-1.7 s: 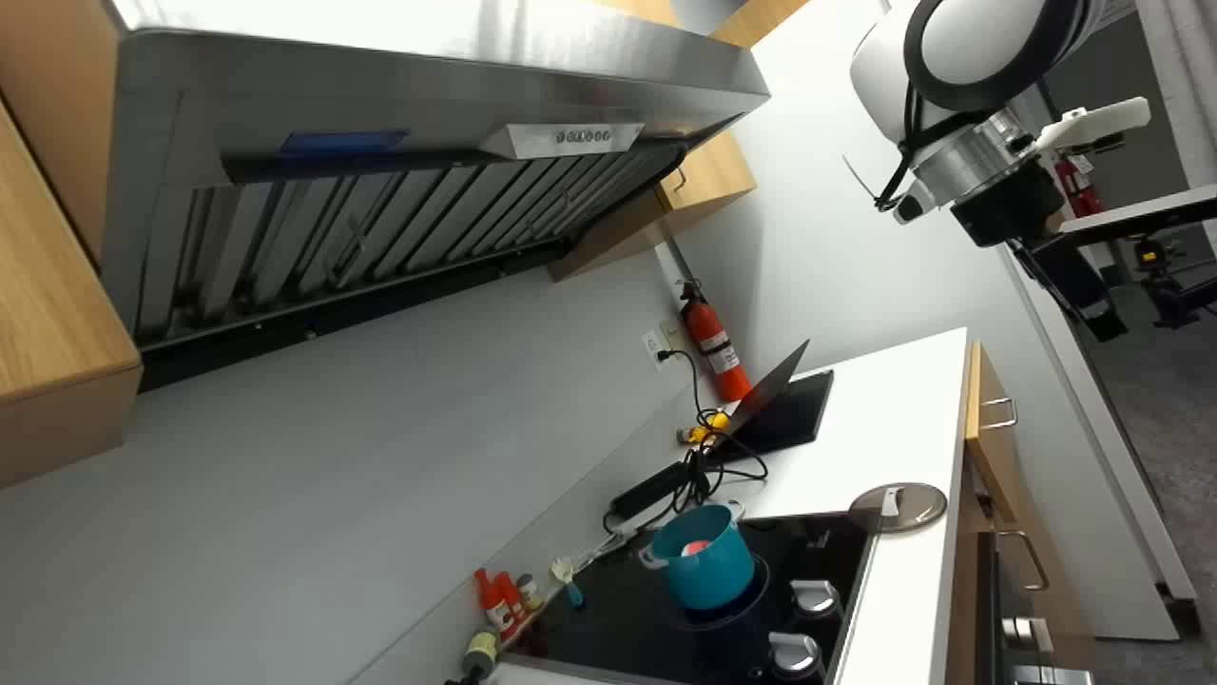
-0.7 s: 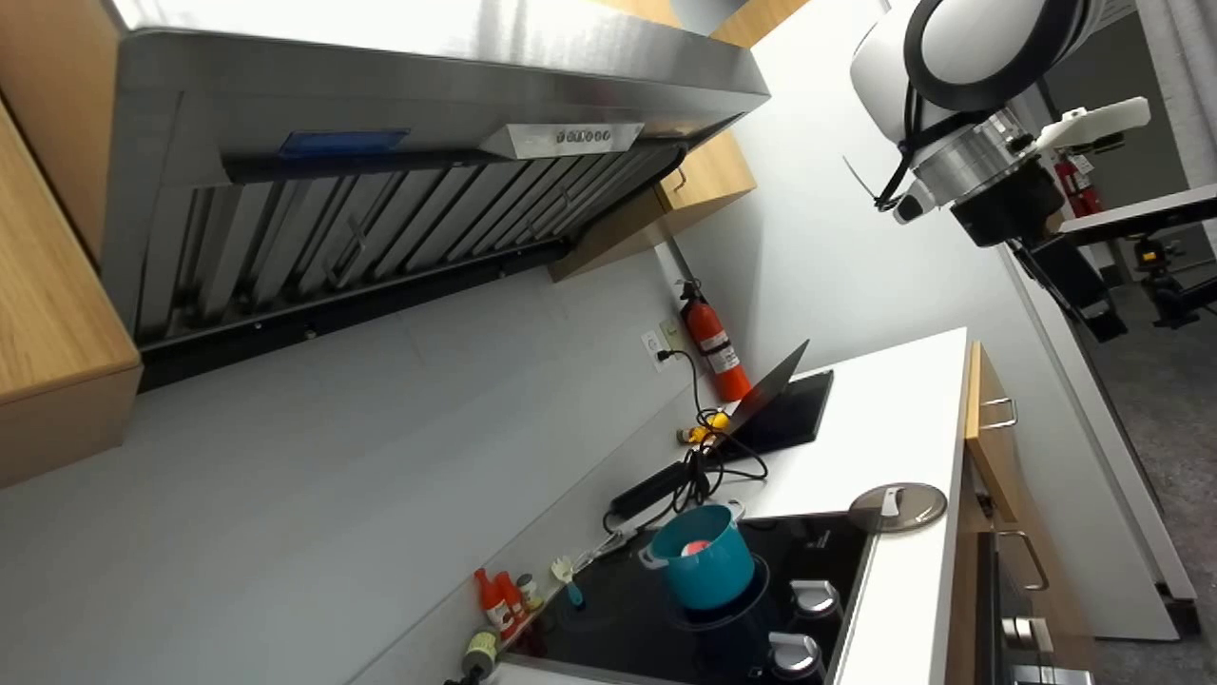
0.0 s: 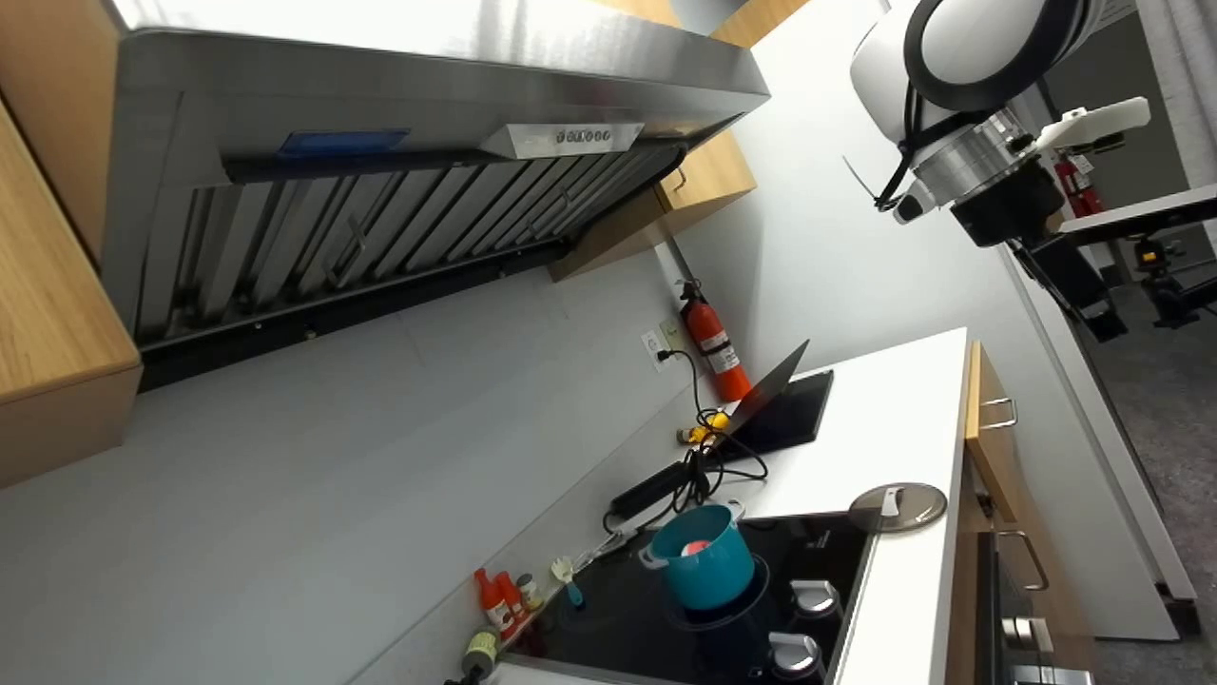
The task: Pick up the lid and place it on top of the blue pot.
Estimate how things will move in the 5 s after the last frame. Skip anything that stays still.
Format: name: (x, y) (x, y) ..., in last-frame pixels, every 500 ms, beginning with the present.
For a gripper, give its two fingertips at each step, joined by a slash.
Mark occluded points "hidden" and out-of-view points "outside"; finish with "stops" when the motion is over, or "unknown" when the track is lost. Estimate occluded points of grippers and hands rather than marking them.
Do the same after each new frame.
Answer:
gripper: (1083, 310)/(1113, 333) (1082, 312)/(1113, 335) (1062, 318)/(1089, 343) (1007, 325)/(1025, 353) (972, 342)/(978, 371) (935, 345)/(935, 373) (925, 347)/(925, 376) (928, 349)/(930, 378) (928, 348)/(946, 374) (901, 364)/(939, 386) (886, 384)/(936, 403)

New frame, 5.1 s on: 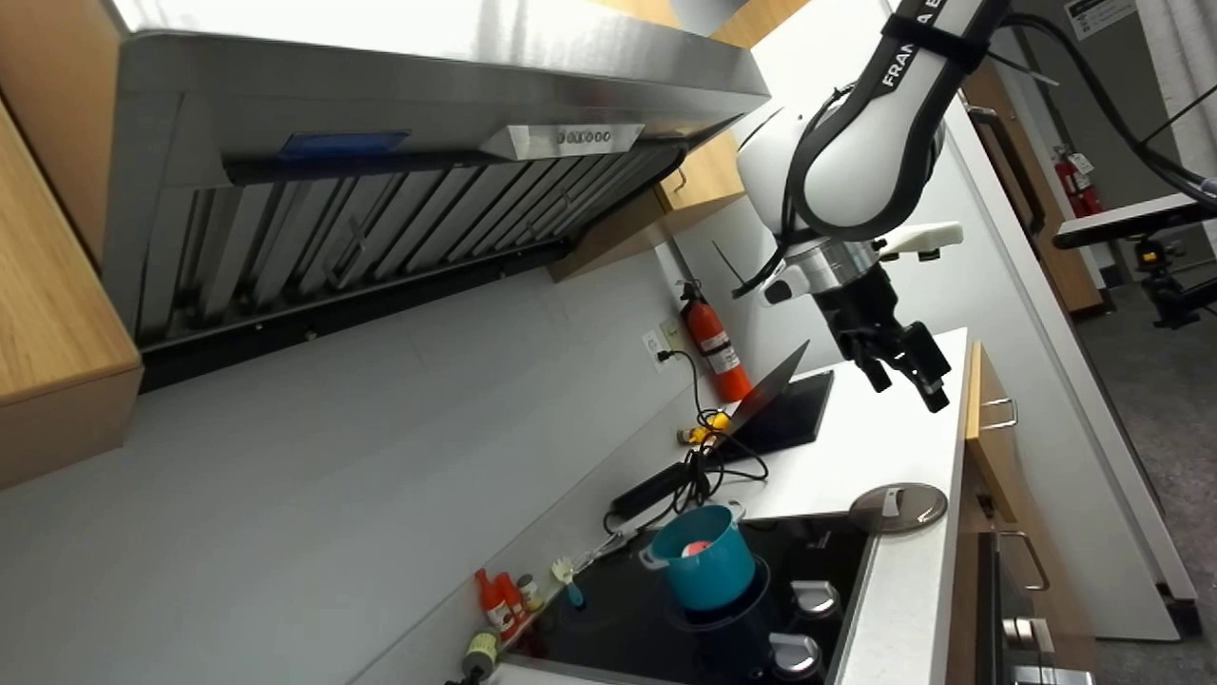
gripper: (886, 386)/(938, 405) (885, 387)/(938, 404) (898, 393)/(950, 411) (887, 411)/(935, 430) (858, 449)/(908, 467) (857, 492)/(916, 507) (858, 491)/(916, 507) (864, 491)/(922, 506) (882, 488)/(927, 500) (872, 495)/(927, 508) (874, 500)/(906, 509)

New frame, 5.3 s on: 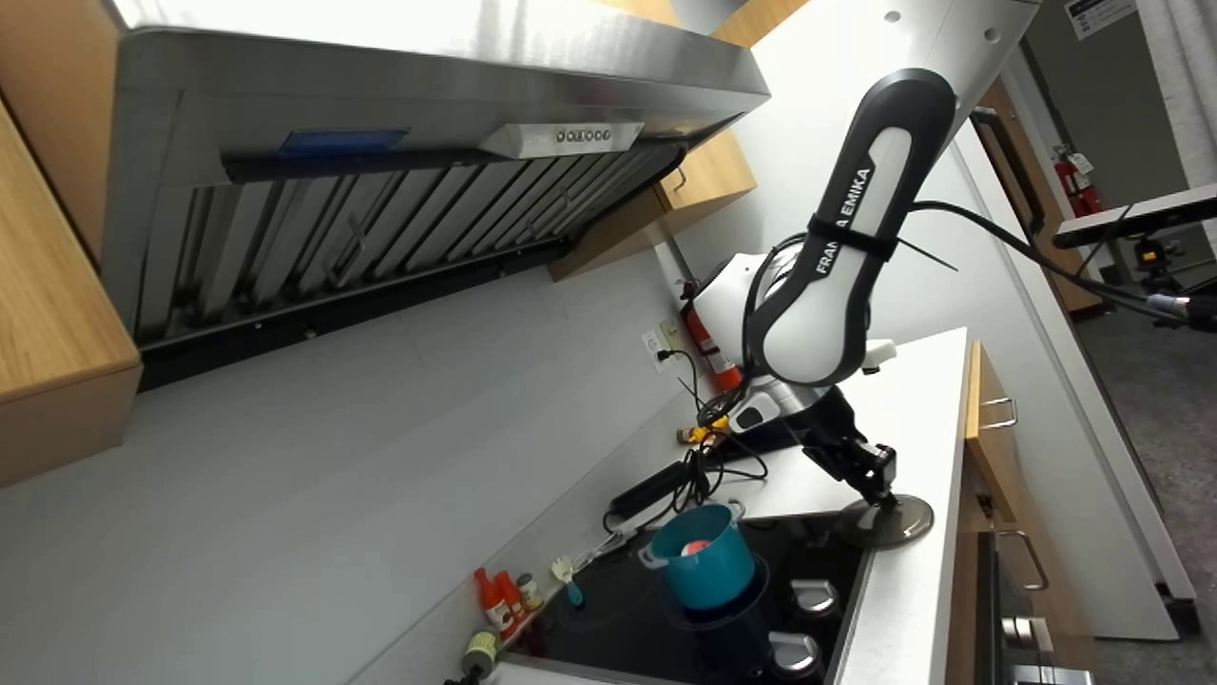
round glass pot lid: (884, 521) (883, 520) (856, 504) (817, 484) (784, 476) (754, 474) (724, 472) (707, 481) (689, 491) (685, 509) (684, 524)
gripper: (880, 502)/(891, 505) (880, 502)/(890, 505) (855, 487)/(864, 490) (816, 466)/(824, 469) (788, 456)/(795, 460) (756, 461)/(762, 465) (729, 456)/(734, 461) (711, 465)/(717, 471) (694, 474)/(699, 479) (687, 496)/(692, 501) (690, 513)/(696, 519)

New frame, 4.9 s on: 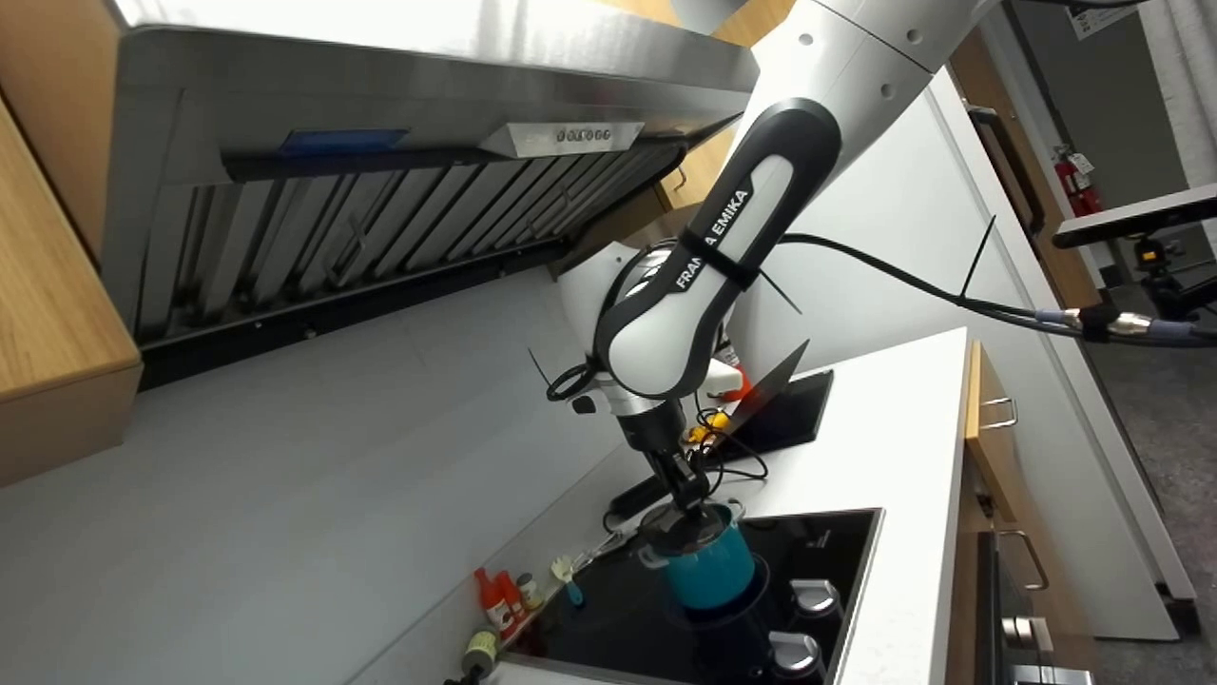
gripper: (690, 510)/(695, 516) (689, 514)/(696, 521) (683, 506)/(708, 532) (677, 499)/(710, 532) (674, 494)/(707, 527) (682, 494)/(715, 527) (704, 491)/(736, 521) (736, 497)/(772, 528) (768, 505)/(808, 538) (817, 521)/(866, 560) (839, 512)/(895, 552)

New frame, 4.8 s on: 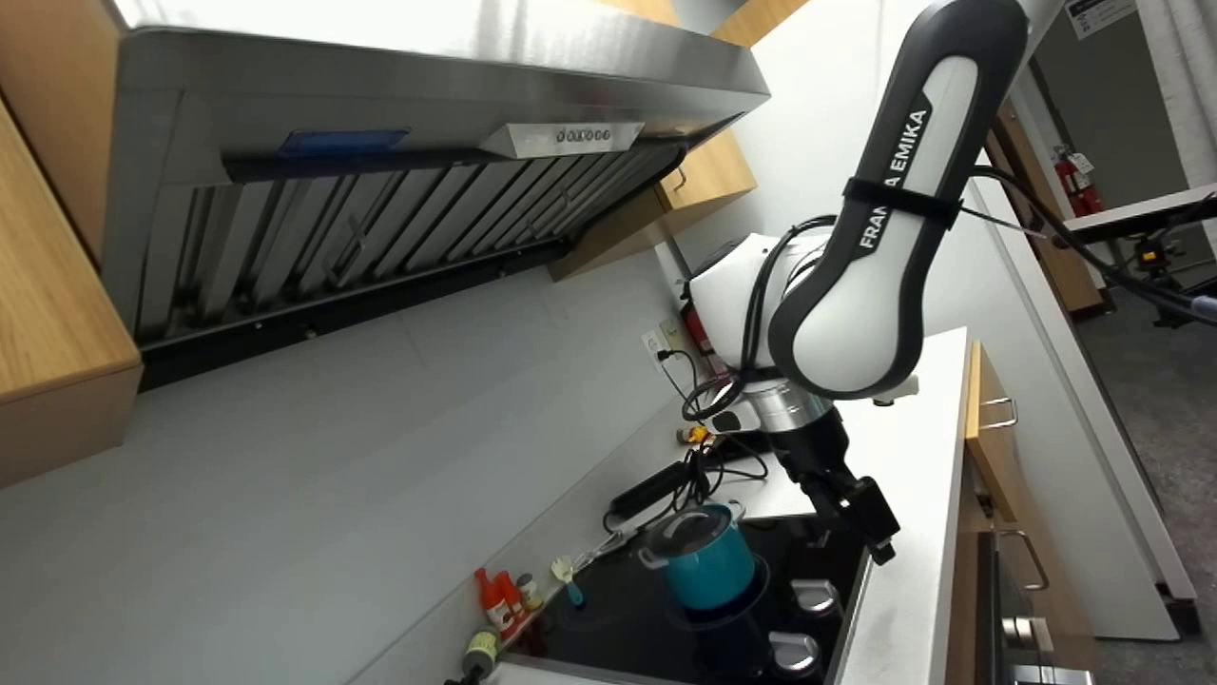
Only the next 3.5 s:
gripper: (830, 517)/(883, 557) (853, 509)/(913, 550) (868, 502)/(931, 547) (873, 480)/(936, 529) (868, 455)/(929, 506) (874, 446)/(937, 497) stops

